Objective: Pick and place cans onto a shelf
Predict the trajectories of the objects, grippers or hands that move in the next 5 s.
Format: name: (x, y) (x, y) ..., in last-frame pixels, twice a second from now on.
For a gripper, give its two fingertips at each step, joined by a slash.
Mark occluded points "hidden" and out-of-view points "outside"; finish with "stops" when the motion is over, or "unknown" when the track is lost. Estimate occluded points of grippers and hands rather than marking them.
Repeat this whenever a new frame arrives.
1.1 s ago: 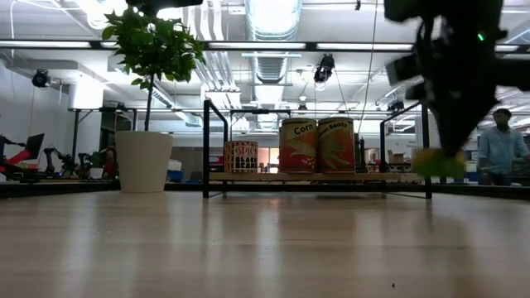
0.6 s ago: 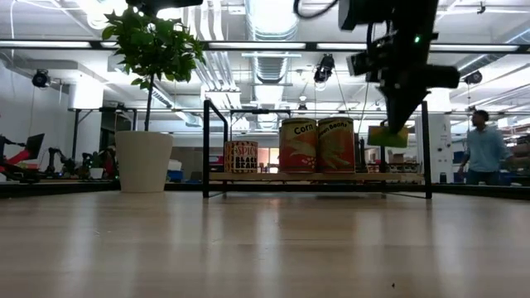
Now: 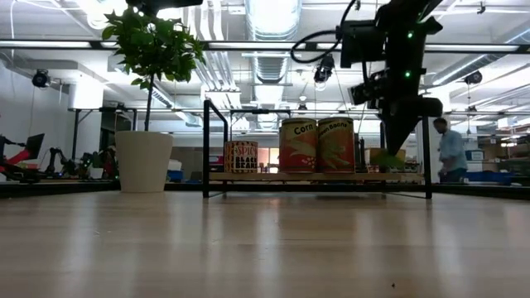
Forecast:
robot's left gripper: outside outside outside outside outside outside outside (183, 20)/(183, 20) (162, 7)/(162, 7) (134, 5)/(134, 5) (126, 27)/(126, 27)
robot's right gripper: (392, 148)/(392, 148) (385, 151)/(383, 150) (385, 146)/(383, 145) (382, 143)/(382, 143) (379, 155)/(379, 155) (378, 152)/(378, 152) (371, 109)/(371, 109) (380, 61)/(380, 61) (403, 56)/(403, 57) (426, 45)/(426, 46) (423, 55)/(422, 55)

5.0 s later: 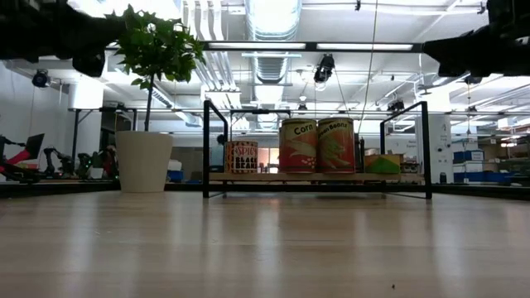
robot's left gripper: (126, 27)/(126, 27) (128, 51)/(128, 51) (129, 56)/(129, 55) stops
robot's right gripper: (423, 55)/(422, 55) (415, 69)/(415, 69) (412, 75)/(412, 75) stops

